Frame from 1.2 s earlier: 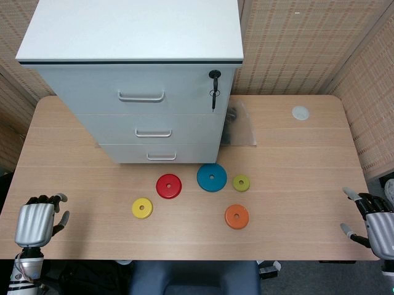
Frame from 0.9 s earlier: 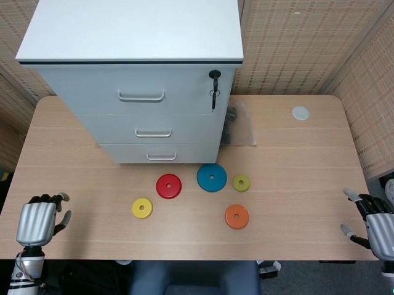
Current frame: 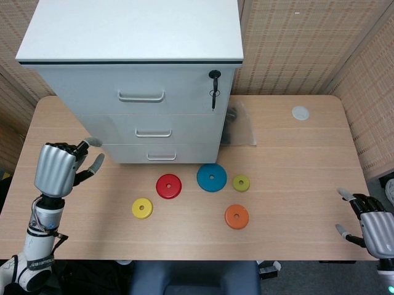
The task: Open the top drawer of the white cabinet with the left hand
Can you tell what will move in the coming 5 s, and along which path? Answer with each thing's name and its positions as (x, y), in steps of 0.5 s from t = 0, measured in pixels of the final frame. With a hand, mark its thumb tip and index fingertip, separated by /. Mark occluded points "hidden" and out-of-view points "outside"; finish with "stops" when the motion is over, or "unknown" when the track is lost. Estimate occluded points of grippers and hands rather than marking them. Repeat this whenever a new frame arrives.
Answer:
white drawer with key lock: (142, 90) (142, 90) (142, 90) (142, 90) (142, 90) (141, 91) (141, 92) (140, 95) (139, 99) (138, 103) (138, 105)
left robot hand: (102, 155)/(100, 144) (118, 130)/(114, 123) (130, 115)/(126, 109) (134, 107)/(130, 101) (136, 103)/(133, 98) (136, 102)/(133, 98) (135, 105)/(132, 100) (135, 110)/(132, 105) (133, 116)/(130, 112) (131, 124)/(127, 120) (132, 129)/(128, 125)
right robot hand: (337, 226)/(338, 189) (337, 226)/(338, 190) (339, 226)/(341, 191) (342, 226)/(345, 191) (344, 227)/(347, 192) (344, 227)/(347, 192) (344, 227)/(347, 191) (343, 227)/(346, 191) stops

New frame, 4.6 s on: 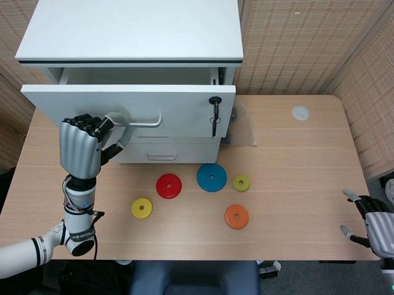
white drawer with key lock: (138, 104) (138, 106) (138, 108) (137, 110) (137, 112) stops
left robot hand: (130, 125)/(127, 122) (132, 129)/(128, 126) (133, 134)/(129, 130) (133, 140)/(130, 135) (132, 145)/(132, 130) (134, 147)/(135, 127) (136, 148)/(136, 127) (133, 154)/(131, 133) (100, 163)/(92, 144) (64, 175)/(57, 164) (42, 184)/(39, 184)

